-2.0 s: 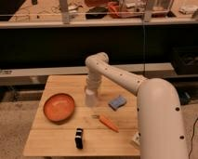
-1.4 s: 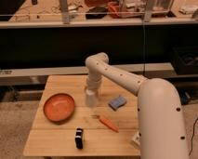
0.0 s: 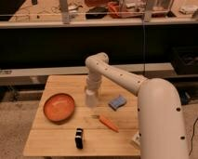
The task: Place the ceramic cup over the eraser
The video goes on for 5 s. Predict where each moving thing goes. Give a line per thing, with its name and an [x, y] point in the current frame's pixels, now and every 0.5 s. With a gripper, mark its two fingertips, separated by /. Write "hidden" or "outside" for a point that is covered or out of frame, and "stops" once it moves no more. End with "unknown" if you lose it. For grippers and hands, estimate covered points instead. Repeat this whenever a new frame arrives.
white ceramic cup: [92, 98] [92, 98] [92, 98] [91, 96] [90, 89] [89, 88] [92, 94] [93, 92] stops
robot's right gripper: [91, 98]/[89, 97] [91, 97]/[90, 97] [91, 97]/[90, 97] [91, 97]/[90, 96] [93, 90]/[86, 87] [98, 90]/[81, 82] [98, 93]/[82, 85] [98, 94]/[81, 87] [98, 96]/[81, 89] stops

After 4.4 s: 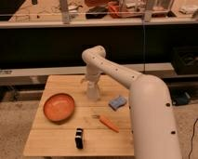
white ceramic cup: [93, 92] [93, 92] [93, 93] [93, 94] [93, 95] [93, 95] [92, 96] [92, 97] [92, 97] [92, 103] [90, 108]
robot's right gripper: [98, 95]/[82, 88] [98, 95]/[82, 88] [95, 94]/[86, 90] [91, 92]/[90, 92] [91, 94]/[90, 93] [91, 94]/[90, 94] [91, 95]/[90, 95] [91, 96]/[90, 96] [91, 98]/[90, 98] [91, 102]/[90, 102] [89, 107]/[88, 107]

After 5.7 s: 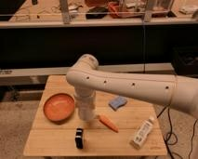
white ceramic cup: [86, 111] [86, 108] [85, 109] [84, 113] [83, 117] [83, 121] [83, 127] [81, 131] stops
robot's right gripper: [86, 111]/[84, 111] [85, 107]/[83, 107] [85, 108]/[83, 108] [85, 111]/[84, 111] [85, 114]/[83, 114] [85, 117]/[83, 117] [85, 122]/[83, 122] [85, 126]/[83, 127] [84, 128]/[81, 129] stops

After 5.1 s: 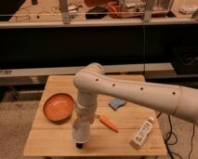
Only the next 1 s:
robot's right gripper: [84, 128]/[80, 129] [86, 127]/[77, 130] [92, 125]/[71, 131]

